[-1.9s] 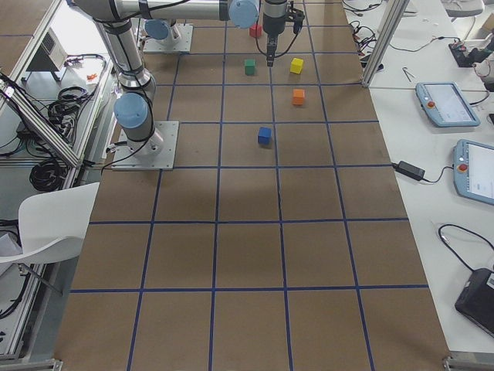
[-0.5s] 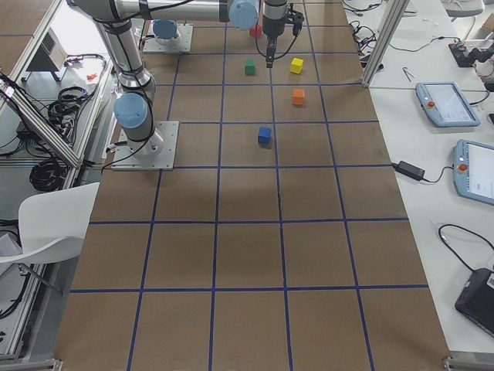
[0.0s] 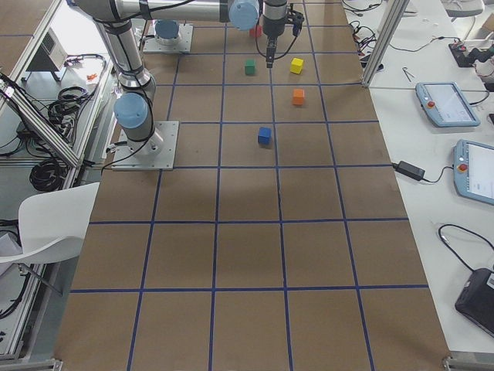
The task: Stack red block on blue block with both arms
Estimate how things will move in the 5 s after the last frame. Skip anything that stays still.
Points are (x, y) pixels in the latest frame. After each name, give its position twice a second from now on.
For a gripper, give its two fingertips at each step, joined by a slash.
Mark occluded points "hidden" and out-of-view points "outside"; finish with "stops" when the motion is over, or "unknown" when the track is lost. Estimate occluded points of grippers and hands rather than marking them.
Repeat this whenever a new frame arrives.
red block: (255, 30) (255, 30) (255, 30) hidden hidden hidden (268, 71) (266, 78) (264, 85) (263, 90) (263, 90)
robot's left gripper: (265, 17)/(256, 24) (260, 22)/(250, 28) (257, 25)/(249, 31) (260, 24)/(256, 29) (273, 21)/(271, 27) (269, 46)/(268, 51) (266, 68)/(266, 74) (264, 79)/(263, 86) (263, 81)/(262, 89) (268, 64)/(268, 74) (273, 20)/(273, 30)

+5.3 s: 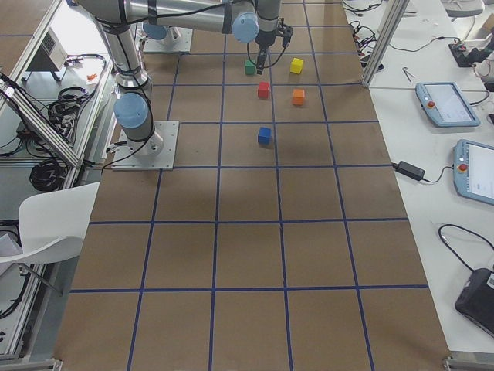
red block: (263, 90) (263, 90) (263, 90) (263, 90) (263, 90) (265, 93) (267, 98) (270, 103) (270, 109) (269, 116) (268, 123)
robot's left gripper: outside/(270, 9) outside stops
robot's right gripper: (262, 59)/(259, 74) (259, 71)/(255, 84) (262, 76)/(258, 90) (265, 77)/(261, 90) (265, 82)/(261, 94) (267, 86)/(265, 93) (269, 84)/(268, 91) (272, 99)/(271, 108) (273, 113)/(271, 122) (271, 122)/(268, 131) (270, 124)/(266, 133)

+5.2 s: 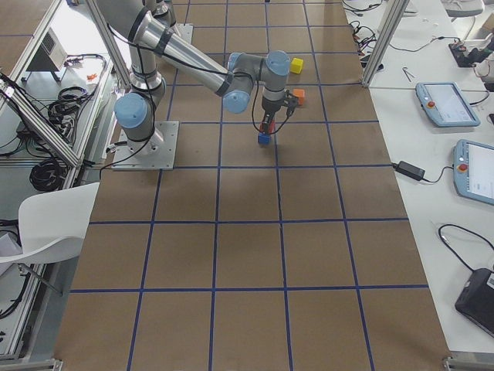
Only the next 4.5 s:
robot's right gripper: (270, 124)/(266, 133) (270, 123)/(266, 132) (268, 124)/(265, 133) (268, 125)/(265, 134) (268, 125)/(265, 134) (270, 122)/(265, 135) (276, 102)/(272, 118) (272, 58)/(271, 74) (269, 51)/(269, 66) (269, 51)/(269, 66)

